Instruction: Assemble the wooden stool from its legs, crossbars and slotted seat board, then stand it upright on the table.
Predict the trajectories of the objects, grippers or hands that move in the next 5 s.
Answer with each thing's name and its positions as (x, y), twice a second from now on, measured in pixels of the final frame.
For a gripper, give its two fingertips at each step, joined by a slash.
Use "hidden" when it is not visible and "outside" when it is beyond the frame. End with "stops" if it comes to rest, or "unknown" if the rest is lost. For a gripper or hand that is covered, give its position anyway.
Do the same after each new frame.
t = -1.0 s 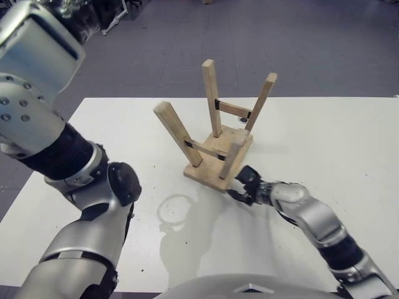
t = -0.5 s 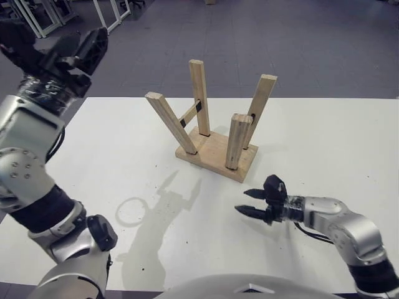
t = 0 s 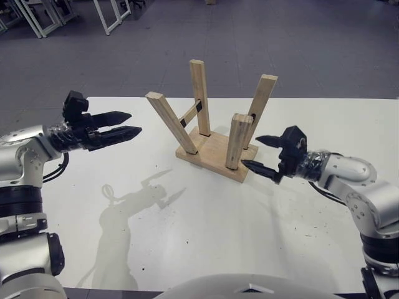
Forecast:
wooden stool: (215, 131) (212, 136) (211, 140) (211, 145) (211, 144) (211, 145) (213, 158) (217, 185) (219, 207) (217, 206) (207, 204)
left gripper: (142, 129)/(132, 115) (152, 144)/(142, 129) (159, 156)/(152, 139) (166, 167)/(161, 145) (175, 154)/(172, 139) (180, 148)/(178, 137) (176, 139)/(175, 132) (168, 111)/(168, 115) (157, 122)/(158, 125) (148, 259)/(148, 225) (173, 270)/(168, 229)
right gripper: (241, 161)/(255, 138) (236, 153)/(245, 139) (239, 154)/(246, 143) (247, 160)/(255, 149) (242, 155)/(248, 145) (240, 154)/(245, 143) (250, 150)/(254, 142) (268, 138)/(269, 139) (287, 153)/(284, 154) (296, 246)/(293, 224) (268, 244)/(263, 218)

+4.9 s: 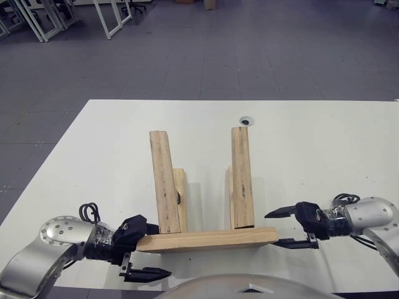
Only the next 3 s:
wooden stool: (207, 204) (208, 204) (211, 192) (211, 175) (218, 158) (227, 140) (227, 140)
left gripper: (172, 273)/(167, 230) (177, 258)/(172, 222) (182, 232)/(177, 209) (176, 191)/(169, 177) (180, 143)/(173, 153) (186, 95)/(182, 133) (143, 92)/(154, 118)
right gripper: (270, 242)/(264, 217) (259, 249)/(256, 223) (252, 232)/(254, 213) (255, 200)/(261, 184) (264, 151)/(271, 156) (275, 98)/(281, 128) (324, 90)/(302, 123)

